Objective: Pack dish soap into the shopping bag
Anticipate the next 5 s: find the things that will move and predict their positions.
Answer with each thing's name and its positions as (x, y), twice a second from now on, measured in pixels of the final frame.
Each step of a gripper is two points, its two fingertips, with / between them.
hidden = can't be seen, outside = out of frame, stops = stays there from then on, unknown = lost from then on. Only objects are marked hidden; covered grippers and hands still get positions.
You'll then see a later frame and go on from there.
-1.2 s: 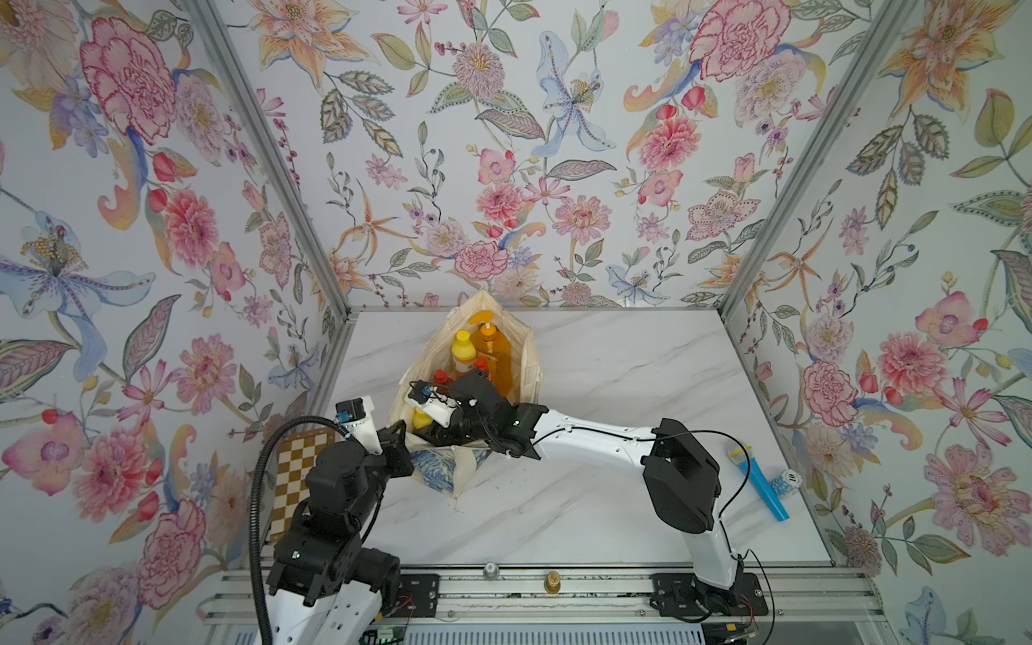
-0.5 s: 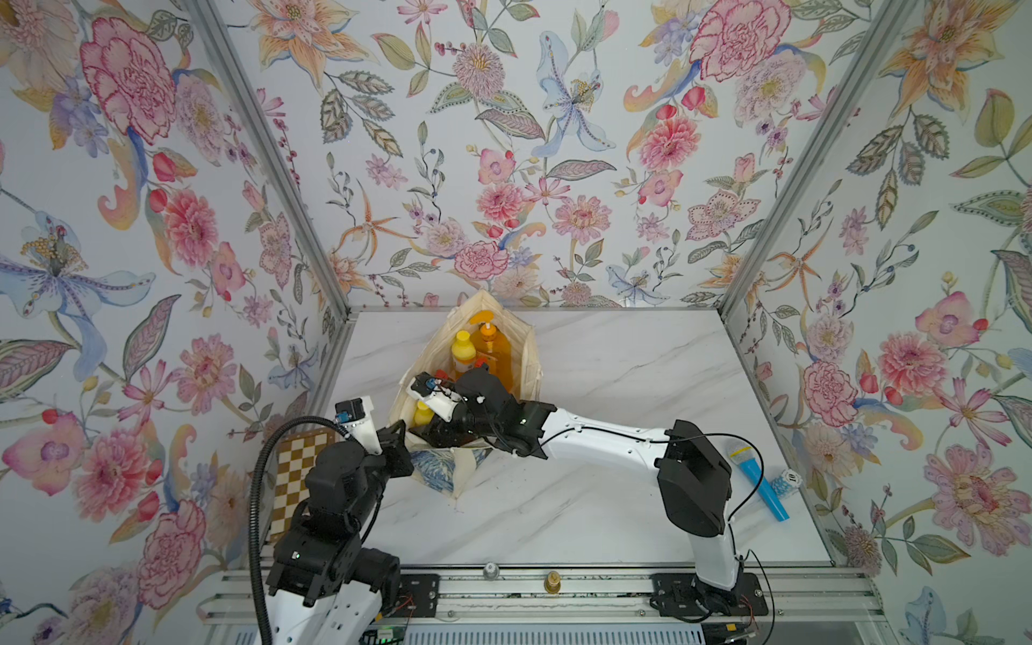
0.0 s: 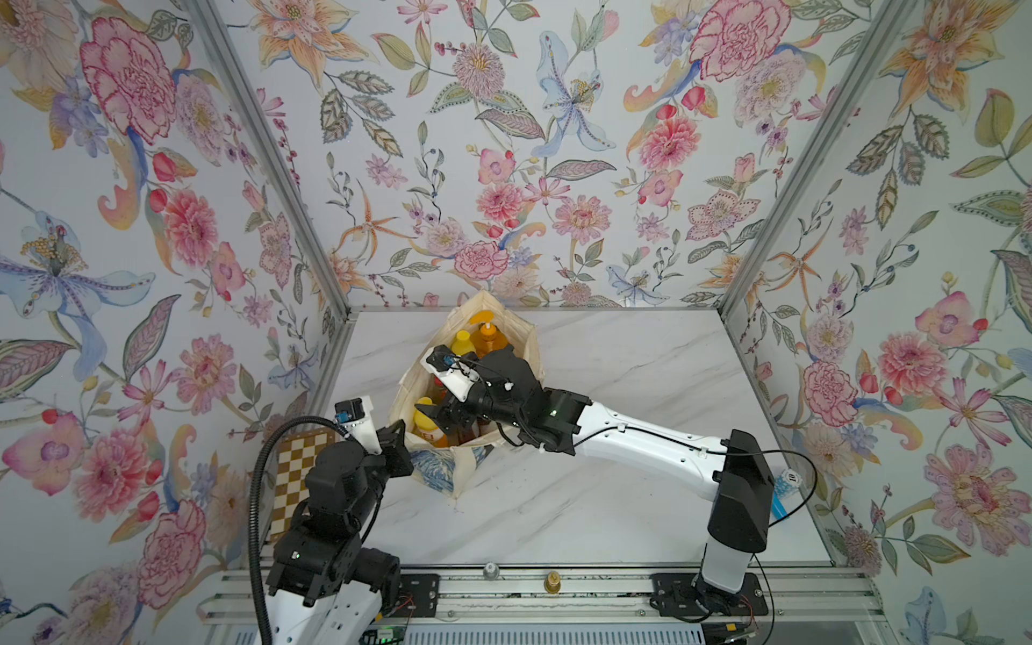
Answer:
robot's left gripper: (400, 423)/(403, 422) (386, 406)/(406, 403) (357, 382)/(408, 376) (331, 331)/(391, 324) (283, 346)/(336, 325) (308, 409)/(354, 389) (326, 422)/(371, 407) (333, 405)/(379, 396) (347, 415)/(390, 407) stops
robot's right gripper: (417, 406)/(444, 367) (460, 367)/(501, 332) (529, 345)/(578, 321) (606, 356)/(656, 345) (647, 379)/(697, 379) (654, 406)/(702, 407) (660, 406)/(706, 408) (656, 403)/(701, 404) (650, 406)/(693, 406) (655, 407)/(697, 407) (660, 395)/(701, 396)

